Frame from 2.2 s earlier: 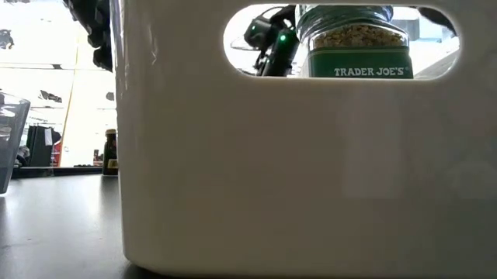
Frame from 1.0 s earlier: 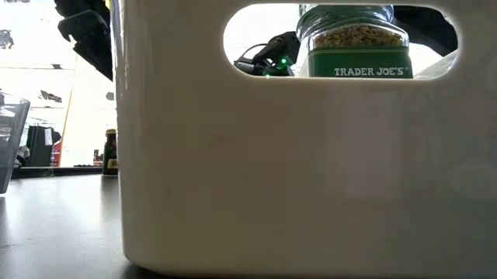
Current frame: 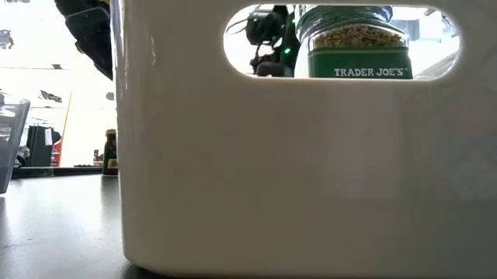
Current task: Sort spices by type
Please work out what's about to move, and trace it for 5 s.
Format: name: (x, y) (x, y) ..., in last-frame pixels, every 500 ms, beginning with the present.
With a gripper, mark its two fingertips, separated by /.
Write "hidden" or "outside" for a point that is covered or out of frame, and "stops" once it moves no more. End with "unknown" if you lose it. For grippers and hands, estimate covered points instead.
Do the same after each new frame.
black robot gripper: (272, 132)/(322, 132) (305, 101)/(358, 101) (324, 99)/(378, 99) (333, 115)/(387, 115) (342, 132)/(396, 132) (342, 143)/(392, 143) (335, 144)/(384, 144) (328, 147)/(375, 147) (323, 147)/(370, 147) (316, 150)/(363, 150) (311, 151)/(355, 151)

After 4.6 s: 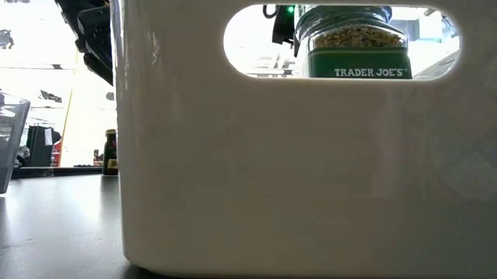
green-labeled fennel seed jar: hidden hidden hidden hidden hidden hidden hidden hidden (273, 9) (263, 4) (271, 31)
black robot gripper: (315, 151)/(361, 151) (311, 151)/(353, 151) (311, 143)/(342, 143) (309, 139)/(340, 139) (318, 125)/(349, 125) (313, 130)/(344, 130) (308, 143)/(339, 143) (304, 117)/(335, 117) outside outside (283, 6)/(294, 14)

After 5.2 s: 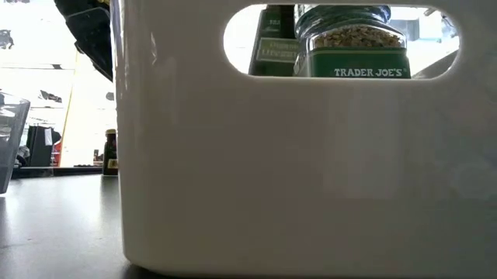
green-labeled fennel seed jar: (276, 45) (272, 71) (268, 97) (261, 104) (256, 109) stops
black robot gripper: (283, 6)/(294, 14) (278, 52)/(286, 57) (273, 97)/(278, 101) (261, 98)/(271, 102) (249, 79)/(271, 86) (244, 50)/(273, 56) outside outside outside outside outside

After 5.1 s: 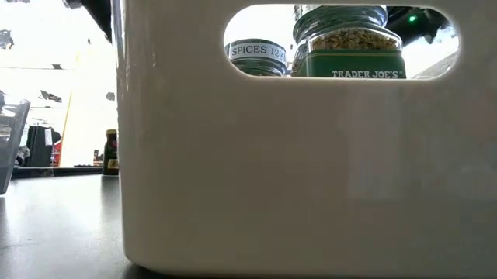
black robot gripper: outside outside (330, 58)/(373, 58) (353, 105)/(400, 105) (357, 128)/(404, 128) (357, 133)/(404, 133) (357, 140)/(401, 140) (357, 148)/(398, 148) (357, 151)/(393, 151) (357, 151)/(388, 151) (357, 151)/(384, 151)

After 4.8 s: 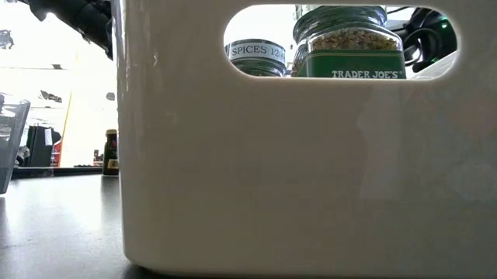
black robot gripper: (357, 151)/(384, 151) outside outside outside (247, 59)/(274, 59) (238, 64)/(264, 64) (232, 66)/(258, 66) (228, 66)/(255, 66) (224, 66)/(252, 66) stops

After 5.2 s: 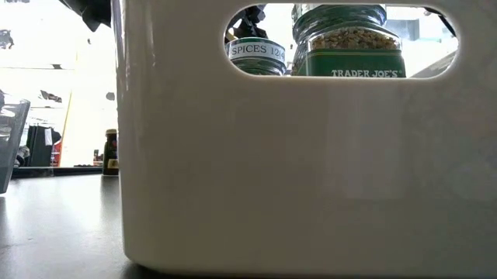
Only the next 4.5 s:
black robot gripper: (224, 66)/(252, 66) (210, 62)/(255, 62) (214, 43)/(276, 47) outside outside (244, 42)/(294, 59) (217, 52)/(274, 62) (217, 59)/(264, 65) (217, 62)/(260, 66) (222, 60)/(265, 64)

